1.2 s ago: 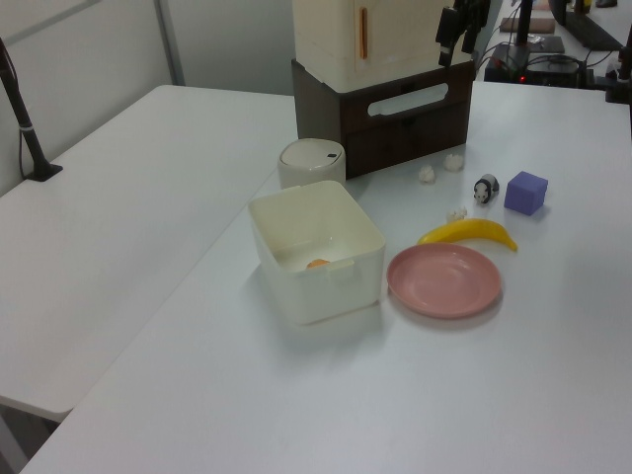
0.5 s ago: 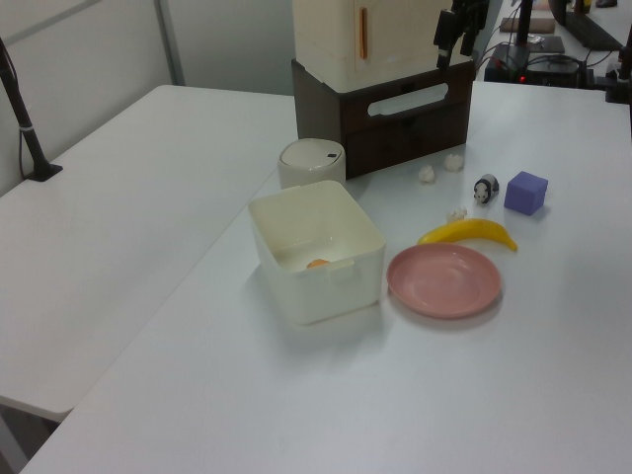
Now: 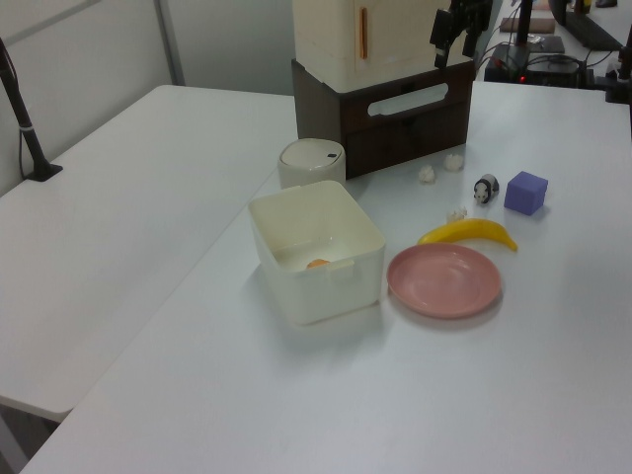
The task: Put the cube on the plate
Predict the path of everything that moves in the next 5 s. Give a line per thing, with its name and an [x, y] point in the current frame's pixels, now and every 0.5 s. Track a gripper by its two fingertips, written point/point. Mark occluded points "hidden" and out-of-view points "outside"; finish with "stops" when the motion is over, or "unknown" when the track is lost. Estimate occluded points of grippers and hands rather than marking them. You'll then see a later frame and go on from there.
gripper: [467, 57]/[441, 68] [467, 52]/[441, 63] [470, 41]/[443, 53] [475, 35]/[447, 48] [477, 31]/[450, 47] [489, 50]/[465, 71] [495, 91]/[473, 116] [525, 94]/[510, 124] [518, 144]/[499, 171] [536, 156]/[511, 181] [538, 173]/[514, 198]

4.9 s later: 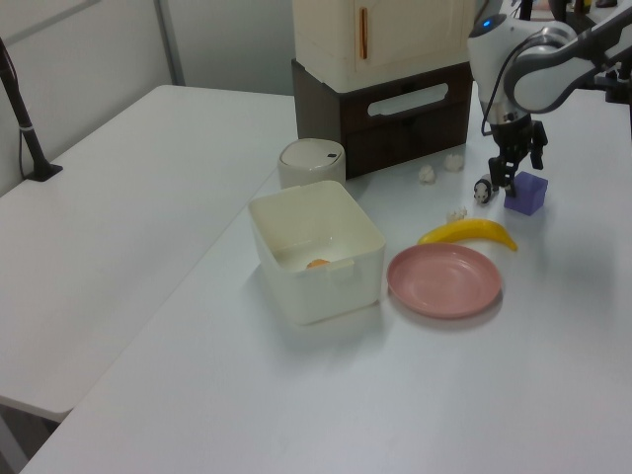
purple cube: [526, 194] [526, 193] [515, 185] [489, 186] [466, 217] [440, 246] [426, 267] [429, 275] stops
gripper: [539, 169]/[514, 195] [539, 181]/[516, 205] [528, 177]/[511, 192] [496, 180]/[476, 194] [480, 211]/[455, 224] [464, 230]/[431, 243] [462, 214]/[417, 229] [496, 113]/[461, 138] [508, 36]/[488, 49] [501, 38]/[479, 47] [497, 35]/[474, 43]

